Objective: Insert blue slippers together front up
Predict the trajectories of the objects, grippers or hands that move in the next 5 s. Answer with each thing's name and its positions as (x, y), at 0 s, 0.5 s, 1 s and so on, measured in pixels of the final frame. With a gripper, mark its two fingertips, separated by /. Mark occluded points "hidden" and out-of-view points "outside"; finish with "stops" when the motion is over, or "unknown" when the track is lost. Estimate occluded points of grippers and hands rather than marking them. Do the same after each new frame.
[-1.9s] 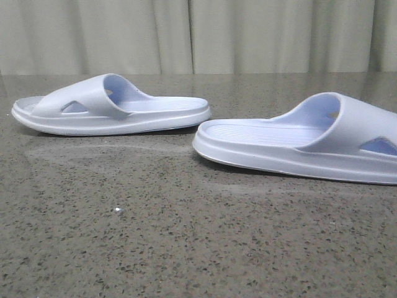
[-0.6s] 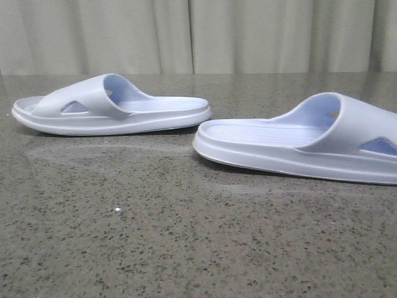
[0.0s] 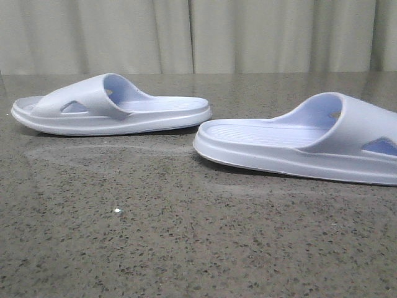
light blue slipper: (110, 109) (110, 109) (110, 109) (110, 109) (110, 109) (110, 109) (110, 109) (109, 108) (84, 107) (78, 87) (92, 69)
light blue slipper: (316, 142) (316, 142) (316, 142) (315, 141) (308, 141) (308, 141) (308, 141) (308, 141) (299, 94) (283, 50) (256, 44)
left gripper: outside outside outside outside outside outside (51, 98)/(28, 122) (46, 96)/(31, 113) outside outside outside

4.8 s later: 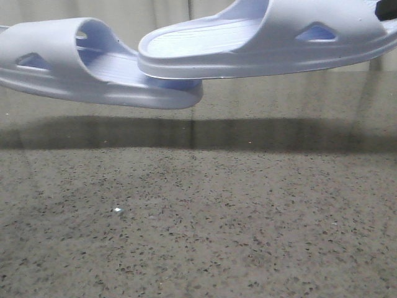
light blue slipper: (90, 67) (95, 71) (100, 76) (105, 87) (111, 102) (128, 111) (130, 114) stops
light blue slipper: (272, 38) (232, 53) (191, 67) (179, 79) (185, 88) (195, 87) stops
left gripper: outside outside (39, 31)/(27, 47) (38, 48)/(27, 64) (38, 77)/(28, 93) outside outside outside outside outside outside
right gripper: (376, 12)/(390, 32) (319, 38)/(333, 53) (262, 63)/(276, 73) (274, 54)/(285, 66) (329, 25)/(336, 41) (332, 14)/(340, 26) (336, 0)/(343, 2) outside outside outside outside

